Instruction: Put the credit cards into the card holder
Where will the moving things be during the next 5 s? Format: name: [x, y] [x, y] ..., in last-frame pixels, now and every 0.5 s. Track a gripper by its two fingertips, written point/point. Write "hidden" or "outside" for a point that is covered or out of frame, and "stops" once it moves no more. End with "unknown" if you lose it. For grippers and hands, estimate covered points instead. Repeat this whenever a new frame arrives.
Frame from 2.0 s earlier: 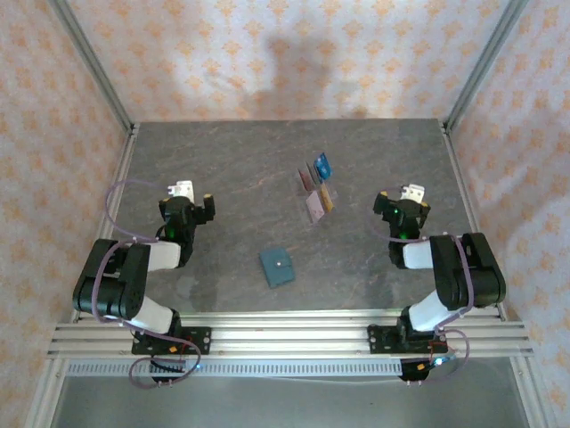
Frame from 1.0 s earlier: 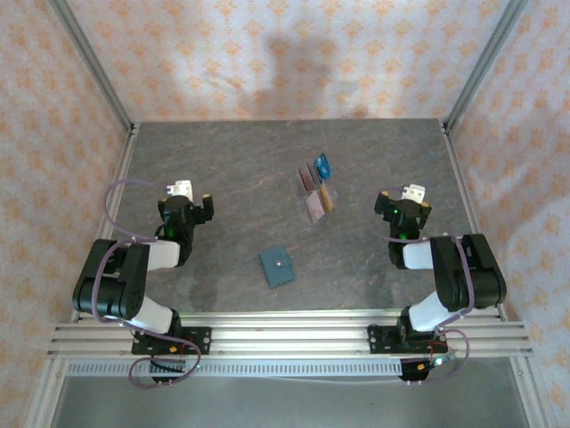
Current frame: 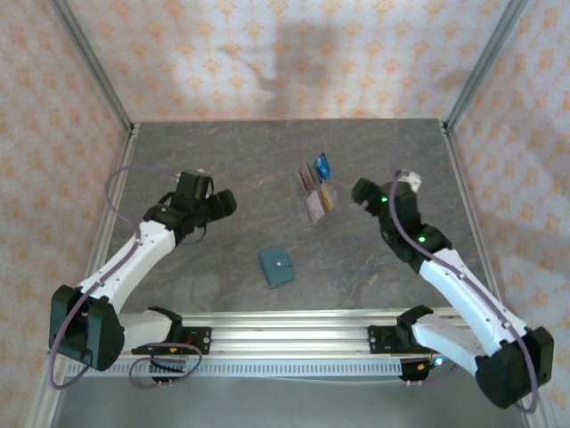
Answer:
robot's left gripper: [205, 209]/[228, 201] [251, 245]/[257, 243] [262, 251]/[265, 251] [263, 253]/[265, 252] [263, 252]/[266, 252] [267, 253]/[269, 253] [272, 254]/[274, 254] stops
robot's right gripper: [365, 183]/[392, 197] [294, 243]/[309, 241] [274, 257]/[285, 254] [273, 263]/[283, 259] [278, 261]/[278, 261] [293, 256]/[293, 256] [317, 256]/[327, 257] [301, 245]/[307, 245] [289, 256]/[299, 256] stops

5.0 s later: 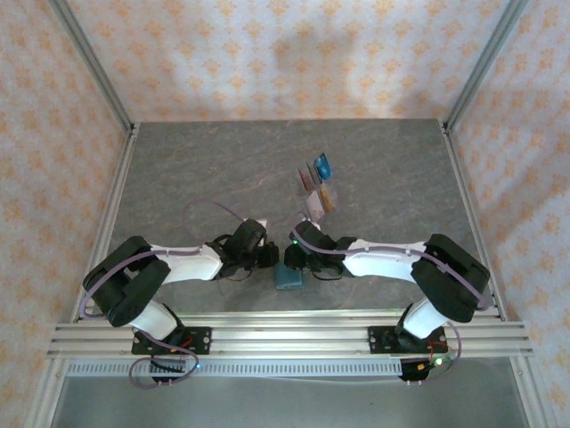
teal card holder: [288, 270] [288, 270] [289, 270] [291, 269] [298, 267] [299, 268] [296, 270] [295, 271] [296, 268] [291, 268] [281, 272]
robot's left gripper: [276, 255]/[278, 255] [277, 255]/[279, 255] [280, 253]/[282, 253] [277, 254]/[279, 253] [265, 265]/[274, 266] [268, 265]/[271, 265] [272, 265]/[274, 265] [270, 265]/[274, 264] [269, 263]/[278, 261] [256, 266]/[269, 261] [225, 278]/[241, 274]
robot's right gripper: [289, 257]/[298, 258] [291, 260]/[298, 261] [292, 257]/[297, 258] [294, 259]/[294, 259] [302, 253]/[302, 253] [293, 252]/[294, 253] [284, 254]/[289, 255] [273, 254]/[280, 256] [269, 252]/[280, 255] [262, 254]/[273, 256] [253, 261]/[265, 263]

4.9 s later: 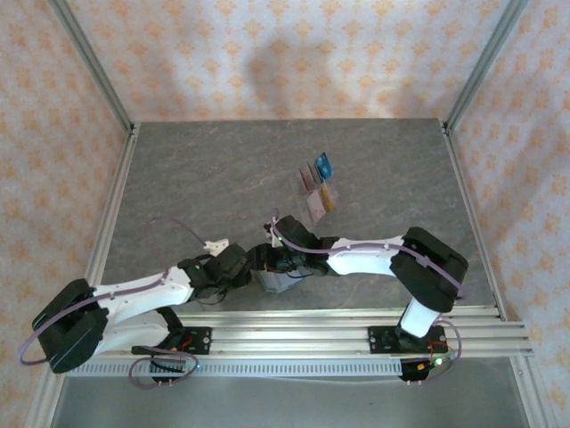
teal card holder: [281, 272] [283, 272] [288, 270] [293, 267] [298, 264] [299, 266] [299, 268] [301, 270] [309, 270] [306, 270] [301, 270]
robot's left gripper: [228, 277]/[245, 272] [223, 278]/[243, 275] [241, 275]/[260, 273] [255, 277]/[269, 276] [258, 277]/[270, 277] [254, 272]/[267, 272] [244, 267]/[257, 266] [242, 273]/[255, 272] [242, 268]/[254, 267] [244, 266]/[258, 265] [254, 270]/[269, 271]
robot's right gripper: [247, 262]/[259, 263] [256, 259]/[268, 262] [261, 256]/[275, 259] [266, 250]/[280, 253] [269, 246]/[284, 250] [281, 239]/[298, 242] [277, 253]/[288, 256] [269, 261]/[279, 262] [283, 258]/[293, 257] [277, 252]/[294, 253] [266, 247]/[288, 251]

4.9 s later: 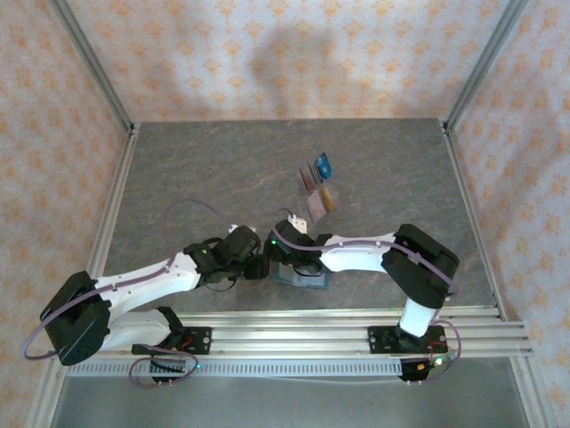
robot's left gripper: [250, 267]/[266, 267] [262, 269]/[276, 269] [254, 267]/[270, 267] [260, 269]/[278, 268] [261, 268]/[279, 268] [265, 262]/[283, 262] [269, 258]/[287, 260] [271, 259]/[287, 261] [267, 264]/[282, 266] stops
robot's right gripper: [270, 249]/[291, 253] [267, 243]/[290, 250] [265, 240]/[286, 248] [262, 239]/[286, 248] [265, 243]/[291, 252] [277, 230]/[302, 236] [306, 215]/[329, 223] [331, 192]/[345, 195] [327, 189]/[336, 190] [326, 189]/[332, 189] [329, 190]/[331, 189]

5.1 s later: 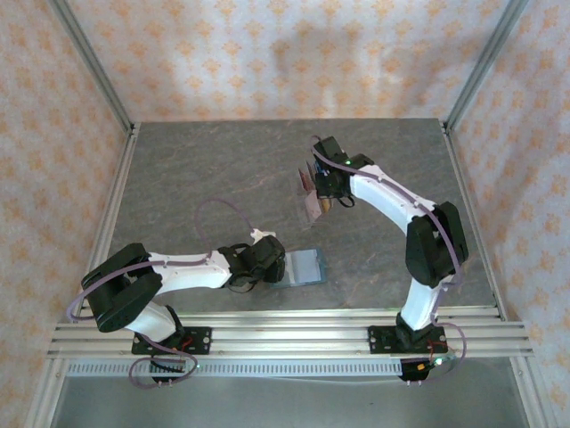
pale pink credit card: [321, 198] [321, 194] [319, 207] [313, 235] [303, 246] [297, 254] [295, 257] [294, 259] [291, 260] stops
robot's right gripper: [330, 189]/[331, 189] [335, 183]/[335, 183] [336, 181]/[336, 181] [316, 233]/[316, 233] [303, 251]/[303, 251] [302, 250]/[302, 250] [300, 254]/[300, 254] [298, 255]/[298, 255] [295, 257]/[295, 257] [296, 261]/[296, 261] [296, 262]/[296, 262]

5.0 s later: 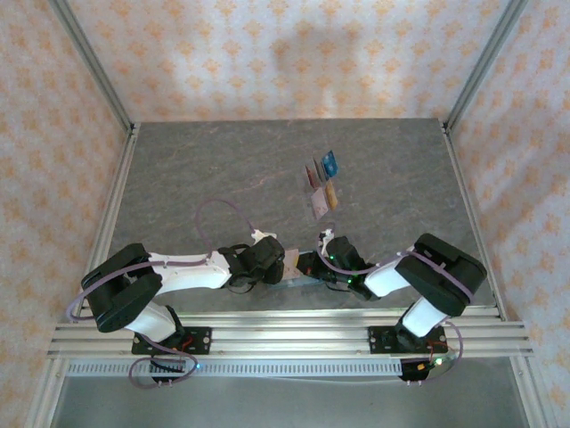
pale pink credit card: [291, 265] [290, 267] [287, 268] [288, 270] [292, 271] [296, 273] [302, 276] stops
robot's right gripper: [296, 262]/[296, 262] [296, 265]/[296, 265] [291, 265]/[291, 265] [291, 266]/[291, 266] [295, 269]/[295, 269] [303, 271]/[303, 271] [311, 274]/[311, 274] [308, 275]/[308, 275] [305, 273]/[305, 273] stops

